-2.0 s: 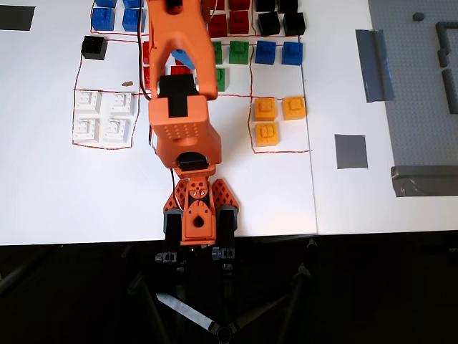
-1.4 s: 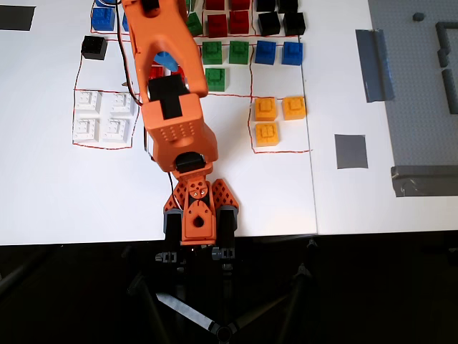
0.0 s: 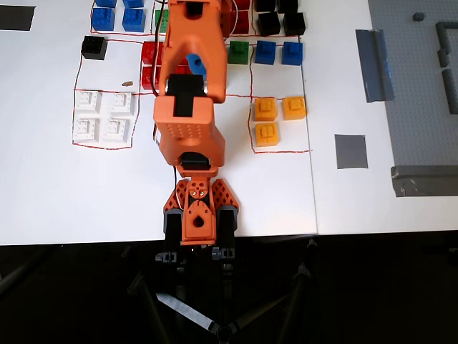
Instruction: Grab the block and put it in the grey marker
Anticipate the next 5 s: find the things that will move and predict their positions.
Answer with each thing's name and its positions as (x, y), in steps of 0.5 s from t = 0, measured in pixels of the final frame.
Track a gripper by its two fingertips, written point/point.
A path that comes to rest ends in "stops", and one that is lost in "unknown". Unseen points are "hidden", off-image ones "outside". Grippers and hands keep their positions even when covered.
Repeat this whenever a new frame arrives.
orange robot gripper: (196, 56)/(226, 56) (196, 57)/(226, 57) (196, 61)/(226, 61) (197, 69)/(226, 69) (200, 76)/(227, 77) (202, 79)/(228, 80) (203, 78)/(226, 80) (204, 78)/(225, 80) (206, 56)/(227, 58) (251, 54)/(270, 62) (309, 84)/(324, 100)

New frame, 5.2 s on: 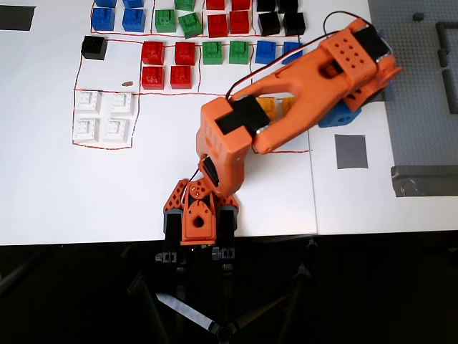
orange robot gripper: (329, 98)/(341, 117) (350, 124)/(358, 143) (357, 136)/(362, 157) (354, 139)/(359, 159) (354, 138)/(359, 160) (346, 125)/(355, 153) (297, 90)/(315, 109) (249, 54)/(274, 65) (210, 45)/(233, 49) (188, 44)/(206, 44) (187, 44)/(202, 44)

